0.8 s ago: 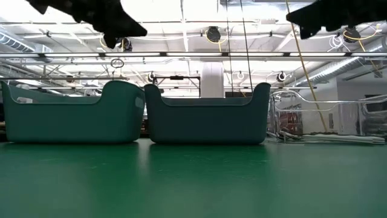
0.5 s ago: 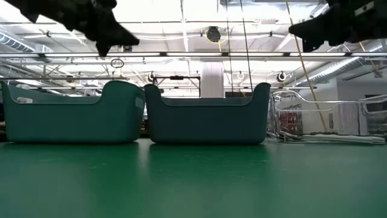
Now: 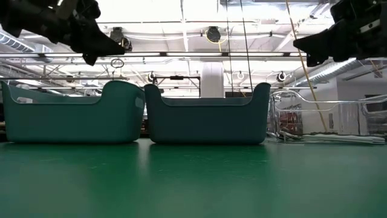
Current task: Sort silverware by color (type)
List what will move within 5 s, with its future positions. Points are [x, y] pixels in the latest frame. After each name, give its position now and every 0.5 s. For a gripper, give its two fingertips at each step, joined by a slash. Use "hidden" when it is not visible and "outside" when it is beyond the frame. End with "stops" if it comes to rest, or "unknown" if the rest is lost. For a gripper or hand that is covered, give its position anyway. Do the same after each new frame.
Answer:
robot's left gripper: [127, 51]/[127, 51] [113, 65]/[113, 65] [104, 47]/[104, 47] [97, 39]/[97, 39] [99, 57]/[98, 56] [94, 54]/[94, 54] stops
robot's right gripper: [295, 41]/[295, 41] [298, 45]/[298, 45] [297, 51]/[297, 51] [300, 51]/[300, 51] [303, 54]/[303, 54] [303, 51]/[303, 51] [310, 52]/[310, 52] [311, 53]/[311, 53] [312, 58]/[312, 58] [311, 50]/[310, 50] [311, 49]/[310, 50]

